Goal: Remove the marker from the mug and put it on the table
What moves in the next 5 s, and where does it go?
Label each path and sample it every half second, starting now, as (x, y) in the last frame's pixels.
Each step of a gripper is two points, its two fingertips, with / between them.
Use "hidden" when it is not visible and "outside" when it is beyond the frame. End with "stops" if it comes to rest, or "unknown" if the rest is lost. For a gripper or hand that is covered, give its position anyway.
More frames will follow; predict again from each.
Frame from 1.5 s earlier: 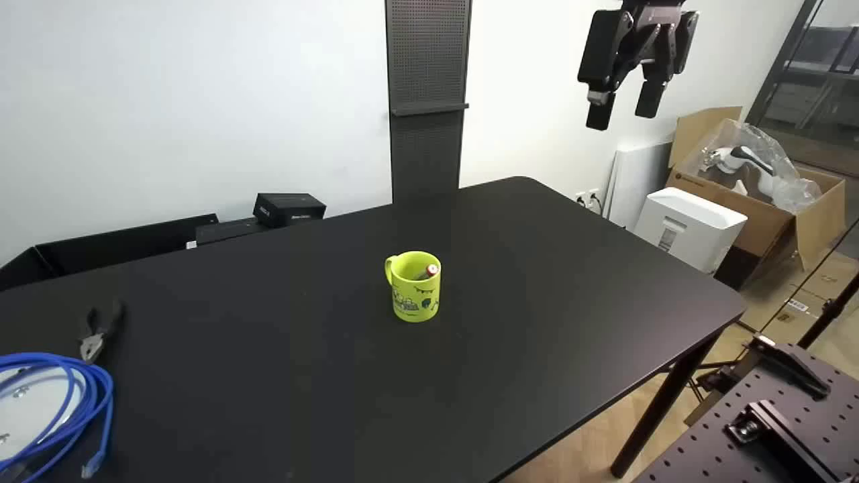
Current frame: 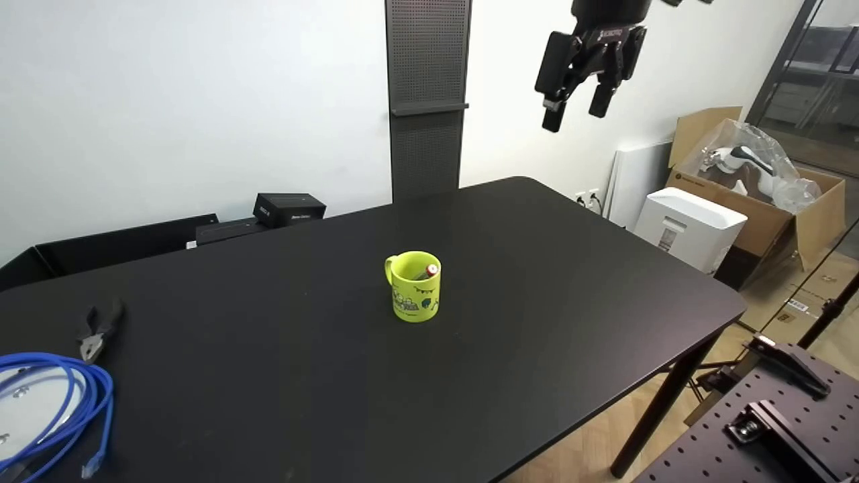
gray marker with red cap: (417, 282) (417, 282) (417, 282) (417, 282) (417, 282) (417, 282) (417, 282) (417, 282) (416, 277) (408, 246) (400, 214)
gripper: (593, 114)/(551, 128) (518, 155)/(481, 173) (484, 189)/(450, 211) (473, 207)/(443, 235) (466, 216)/(435, 243) (446, 233)/(416, 261) (443, 248)/(414, 277) (443, 262)/(420, 284) (435, 273)/(427, 280) (433, 256)/(425, 261) (421, 209)/(412, 212)

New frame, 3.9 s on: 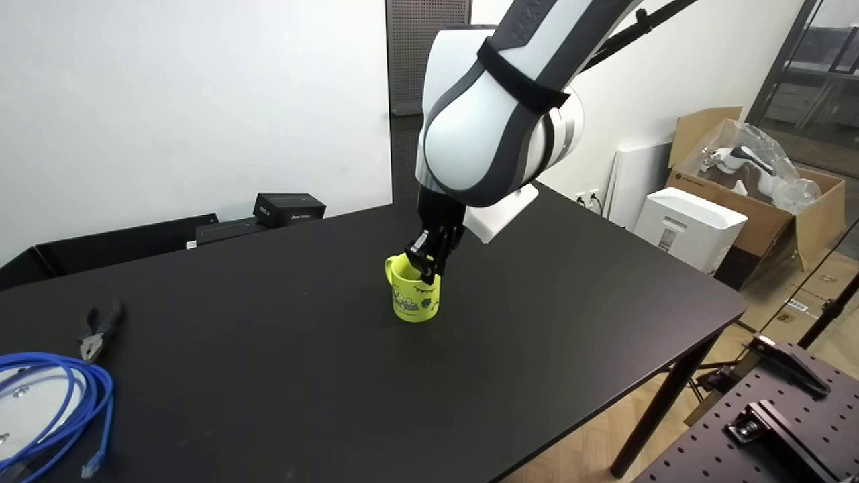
gray marker with red cap: (417, 282) (409, 250) (401, 218) (410, 205) (431, 203) (449, 207) (454, 228) (457, 239) (440, 247) (437, 261) (434, 276)
gripper: (437, 272)/(427, 281) (434, 260)/(426, 265) (422, 216)/(413, 221) (421, 181)/(412, 185) (443, 180)/(435, 183) (474, 200)/(465, 202) (477, 221)/(470, 222) (486, 231)/(479, 232) (467, 238)/(460, 238) (448, 248)/(441, 247) (458, 251)/(440, 249)

